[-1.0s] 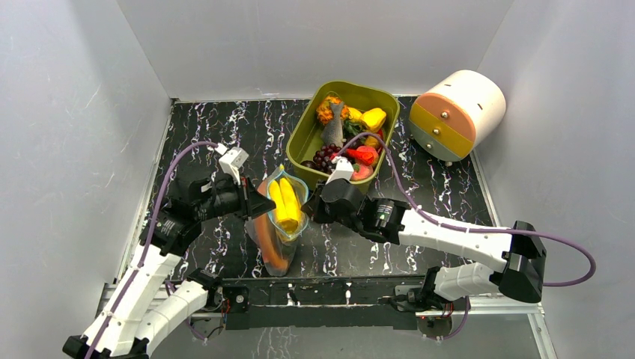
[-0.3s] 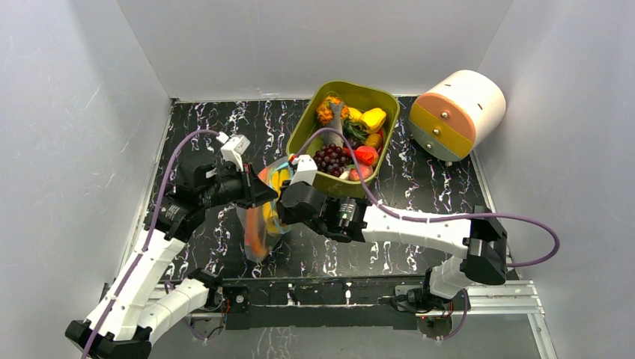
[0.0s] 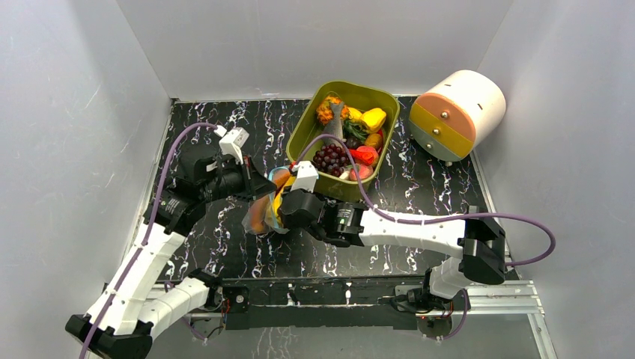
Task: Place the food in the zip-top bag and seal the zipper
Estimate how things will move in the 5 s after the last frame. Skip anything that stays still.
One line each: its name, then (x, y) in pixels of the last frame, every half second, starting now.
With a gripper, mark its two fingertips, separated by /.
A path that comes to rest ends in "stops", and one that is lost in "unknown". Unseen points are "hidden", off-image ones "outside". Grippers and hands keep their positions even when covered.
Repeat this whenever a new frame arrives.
clear zip-top bag with blue zipper: (267, 202) (263, 204) (259, 206) (262, 211) (265, 215) stops
yellow banana bunch: (282, 200) (276, 202) (269, 203) (275, 210) (281, 216) stops
robot's left gripper: (276, 186)/(276, 186) (265, 189)/(265, 189) (260, 197)/(260, 197) (269, 203)/(269, 203) stops
robot's right gripper: (279, 211)/(279, 211) (276, 213)/(276, 213) (272, 215)/(273, 215) (287, 211)/(296, 210) (290, 206)/(302, 204) (285, 219)/(297, 217) (290, 221)/(295, 220) (301, 219)/(302, 219) (310, 217)/(311, 217) (291, 224)/(297, 223) (313, 220)/(315, 220)

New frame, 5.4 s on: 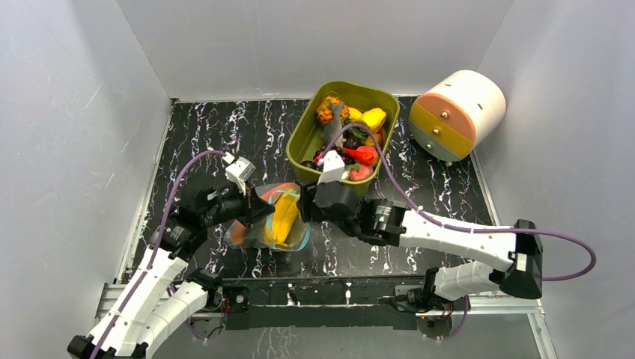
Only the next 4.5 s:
red chili pepper: (359, 155) (359, 155) (359, 155) (359, 155) (359, 157) (358, 148) (357, 144) (353, 162) (334, 202) (313, 231)
robot's right gripper: (299, 203)/(312, 198) (333, 147)/(347, 142) (350, 141)/(366, 135) (351, 154)/(367, 146) (358, 160)/(368, 155) (358, 152)/(366, 148) (361, 151)/(370, 148) (359, 182)/(367, 179) (336, 224)/(342, 220) (315, 246)/(322, 240)

